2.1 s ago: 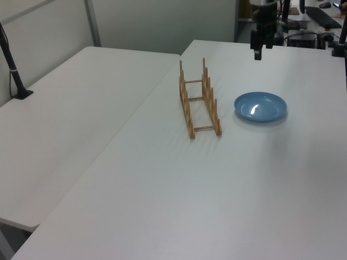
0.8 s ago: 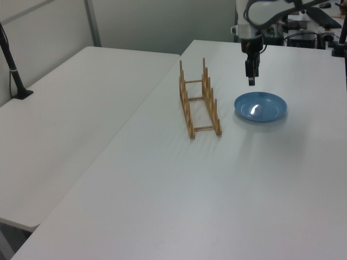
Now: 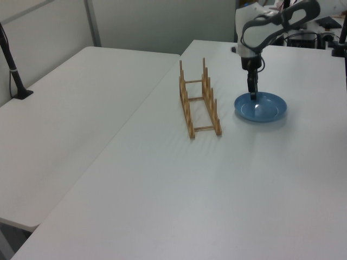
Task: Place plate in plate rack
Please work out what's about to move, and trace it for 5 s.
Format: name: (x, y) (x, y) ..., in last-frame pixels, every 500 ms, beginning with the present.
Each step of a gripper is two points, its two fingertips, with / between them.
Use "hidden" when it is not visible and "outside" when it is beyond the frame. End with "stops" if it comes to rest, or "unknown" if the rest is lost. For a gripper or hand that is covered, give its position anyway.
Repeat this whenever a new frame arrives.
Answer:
blue plate: (261, 107) (255, 108) (253, 103) (245, 70) (220, 49) (202, 64) (199, 69) (198, 72) (197, 75) (198, 73) (201, 72)
gripper: (256, 93)/(255, 99) (254, 98)/(254, 100) (254, 88)/(254, 89) (247, 49)/(247, 50) (223, 26)/(223, 27) (205, 40)/(205, 42) (202, 43)/(202, 44) (201, 45)/(201, 46) (198, 51)/(198, 52) (198, 47)/(198, 48) (205, 46)/(205, 47)

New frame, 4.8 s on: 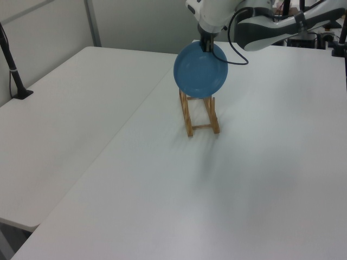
blue plate: (201, 69) (202, 76) (203, 82) (205, 91) (203, 95) (202, 99) (203, 102) stops
gripper: (203, 43)/(203, 44) (204, 50)/(204, 51) (204, 53)/(204, 54) (204, 61)/(204, 68) (206, 63)/(202, 85) (222, 61)/(211, 73) (237, 49)/(225, 59) (246, 48)/(237, 59) (253, 46)/(243, 56) (254, 57)/(243, 69) (239, 105)/(216, 116)

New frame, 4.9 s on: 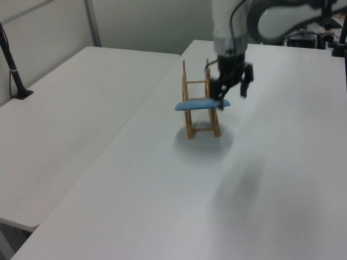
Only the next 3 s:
blue plate: (202, 104) (202, 104) (202, 103) (201, 98) (202, 93) stops
gripper: (244, 96)/(223, 107) (225, 120)/(199, 127) (219, 109)/(194, 113) (218, 93)/(193, 96) (219, 78)/(195, 79) (217, 76)/(194, 79) (238, 67)/(222, 79)

